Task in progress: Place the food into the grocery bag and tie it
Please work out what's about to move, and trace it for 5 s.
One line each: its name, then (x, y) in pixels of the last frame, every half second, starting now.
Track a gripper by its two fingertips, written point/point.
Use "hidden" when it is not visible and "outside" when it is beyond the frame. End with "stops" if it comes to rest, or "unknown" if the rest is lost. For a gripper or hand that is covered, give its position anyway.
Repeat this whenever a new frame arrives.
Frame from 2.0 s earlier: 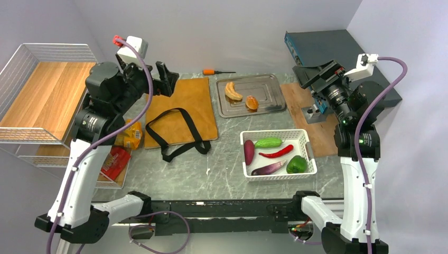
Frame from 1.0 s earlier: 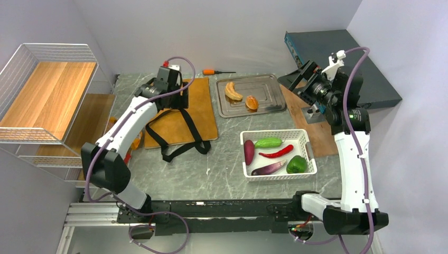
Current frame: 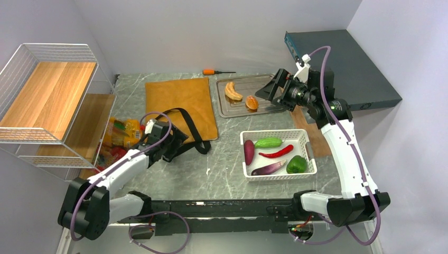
robot's left gripper: (176, 151)/(187, 137) (178, 147)/(185, 132) (180, 143)/(187, 129) (180, 142)/(186, 128) (179, 139)/(185, 126) (179, 134)/(182, 125) (182, 124)/(182, 124) (182, 107)/(182, 107) (181, 108)/(181, 108) (179, 103)/(179, 103) (179, 104)/(179, 104)
robot's right gripper: (256, 93)/(271, 101) (256, 97)/(271, 104) (256, 96)/(270, 103) (256, 96)/(270, 102) (255, 93)/(270, 100) (255, 93)/(270, 99) (254, 91)/(269, 98) (227, 110)/(244, 108) (206, 117)/(222, 106) (198, 121)/(212, 107) (194, 116)/(207, 104)

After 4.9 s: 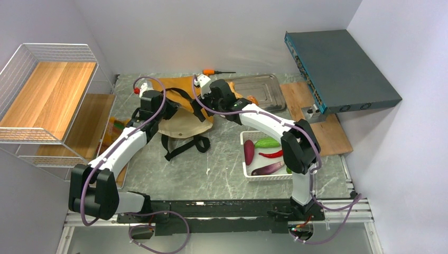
orange tote bag with black straps: (180, 110) (180, 111) (180, 112) (180, 112) (180, 112) (180, 111) (179, 111) (180, 114) stops
robot's left gripper: (179, 105)/(179, 105) (180, 97)/(180, 97) (171, 111)/(178, 105) (165, 114)/(175, 106) (164, 117)/(174, 110) (161, 118)/(173, 114) (167, 119)/(179, 122) (168, 112)/(178, 118) (176, 117)/(183, 122) (180, 112)/(187, 118) (182, 108)/(182, 108)
robot's right gripper: (195, 114)/(207, 103) (195, 119)/(206, 107) (191, 118)/(205, 112) (192, 127)/(205, 126) (195, 132)/(198, 131) (195, 121)/(195, 121) (189, 103)/(189, 103) (191, 102)/(191, 102) (194, 98)/(194, 98) (194, 103)/(194, 103) (194, 99)/(205, 95)

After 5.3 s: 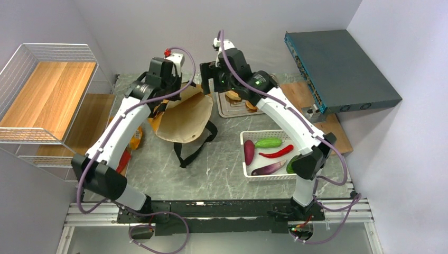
orange tote bag with black straps: (181, 114) (180, 117) (186, 117) (182, 121) (179, 118) (192, 113) (184, 114) (176, 114) (170, 115) (172, 115) (174, 115)
robot's left gripper: (178, 94)/(178, 94) (178, 96)/(178, 96) (187, 100)/(187, 100) (180, 102)/(180, 102) (176, 101)/(176, 101) (200, 96)/(200, 96) (186, 99)/(186, 99) (181, 102)/(181, 102) (173, 106)/(173, 106) (179, 104)/(179, 104) (180, 104)/(180, 104)
robot's right gripper: (203, 86)/(223, 81) (220, 94)/(242, 90) (232, 95)/(255, 95) (224, 87)/(246, 90) (234, 74)/(255, 78) (242, 85)/(261, 88) (237, 91)/(254, 95) (223, 84)/(239, 87) (223, 82)/(239, 85) (224, 82)/(239, 87) (221, 88)/(236, 91)

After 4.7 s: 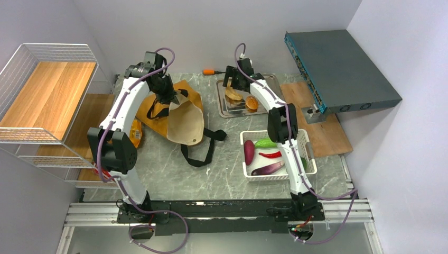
orange tote bag with black straps: (173, 115) (175, 115) (176, 115) (178, 115) (181, 113) (188, 107) (192, 104) (196, 101) (194, 98) stops
croissant: (232, 93) (232, 94) (231, 94) (230, 94) (230, 87) (233, 69) (229, 76) (212, 86) (209, 81) hidden hidden
robot's left gripper: (179, 104)/(179, 104) (181, 104)/(181, 104) (182, 105)/(182, 105) (184, 105)/(184, 105) (186, 100)/(186, 100) (191, 90)/(191, 90) (195, 85)/(195, 85) (200, 82)/(200, 82) (194, 78)/(194, 78) stops
robot's right gripper: (223, 86)/(239, 89) (218, 91)/(233, 92) (223, 93)/(230, 93) (225, 93)/(228, 93) (224, 85)/(226, 85) (226, 64)/(228, 64) (225, 75)/(227, 75) (206, 88)/(207, 88) (203, 88)/(211, 85) (196, 83)/(211, 79) (197, 91)/(212, 88)

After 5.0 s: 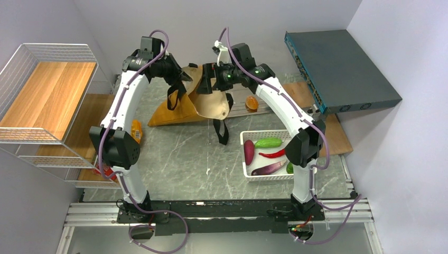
orange tote bag with black straps: (193, 99) (189, 104) (188, 108) stops
robot's left gripper: (192, 80)/(192, 80) (189, 85)/(189, 85) (188, 89)/(188, 89) (188, 91)/(188, 91) stops
robot's right gripper: (197, 92)/(212, 89) (202, 86)/(217, 83) (227, 71)/(245, 70) (232, 82)/(250, 81) (233, 87)/(250, 86) (236, 91)/(254, 91) (237, 95)/(254, 95) (237, 97)/(254, 97) (238, 97)/(255, 98) (244, 104)/(261, 104) (252, 105)/(257, 104)

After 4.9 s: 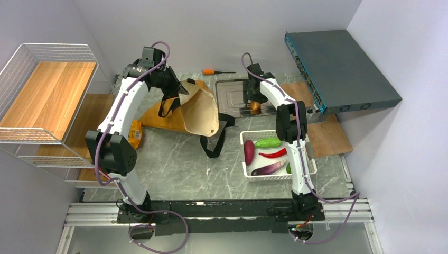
orange tote bag with black straps: (186, 111) (186, 110) (186, 109) (187, 107) (192, 106) (197, 105) stops
round orange bun: (255, 105) (253, 97) (248, 85) (234, 72) (216, 73) (209, 91) hidden hidden hidden hidden hidden
robot's left gripper: (188, 94)/(188, 94) (188, 94)/(188, 94) (187, 91)/(187, 91) (188, 88)/(188, 88) (194, 88)/(194, 88) (197, 85)/(197, 85) stops
robot's right gripper: (248, 104)/(260, 104) (251, 103)/(256, 103) (243, 83)/(247, 84) (231, 67)/(236, 68) (209, 74)/(212, 74) (202, 77)/(212, 76) (198, 78)/(212, 77) (201, 79)/(215, 77) (209, 74)/(225, 71) (232, 86)/(252, 80) (247, 103)/(268, 97)

